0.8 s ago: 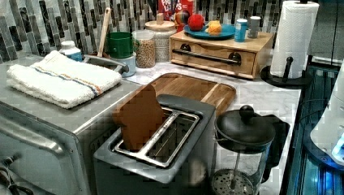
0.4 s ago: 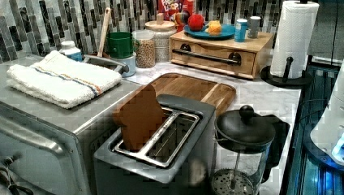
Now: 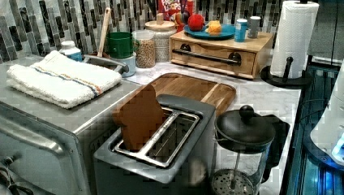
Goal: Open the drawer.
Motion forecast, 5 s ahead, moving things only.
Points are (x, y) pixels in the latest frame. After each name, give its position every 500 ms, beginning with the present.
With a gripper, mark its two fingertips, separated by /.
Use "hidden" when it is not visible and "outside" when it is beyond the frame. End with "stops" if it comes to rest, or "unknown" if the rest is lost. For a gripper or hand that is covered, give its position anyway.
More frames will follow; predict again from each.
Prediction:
wooden drawer with black handle: (212, 57) (212, 57) (212, 57) (212, 57) (212, 57) (212, 57) (212, 57) (212, 57) (211, 57) (209, 59) (205, 62)
black robot gripper: (153, 16)/(183, 15) (159, 26)/(183, 22) (174, 32)/(191, 26) (182, 31)/(195, 24) (188, 36)/(201, 29) (193, 58)/(204, 51) (196, 65)/(207, 57) (191, 67)/(203, 58) (185, 69)/(197, 62) (181, 76)/(194, 69) (173, 82)/(187, 75)

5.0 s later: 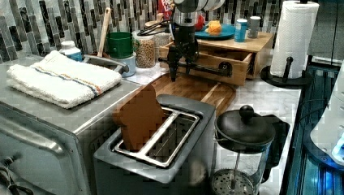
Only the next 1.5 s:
wooden drawer with black handle: (205, 62) (202, 66) (199, 68) (198, 68)
black robot gripper: (173, 82)/(187, 75) (167, 88)/(183, 80) (162, 91)/(179, 84) (159, 92)/(178, 85)

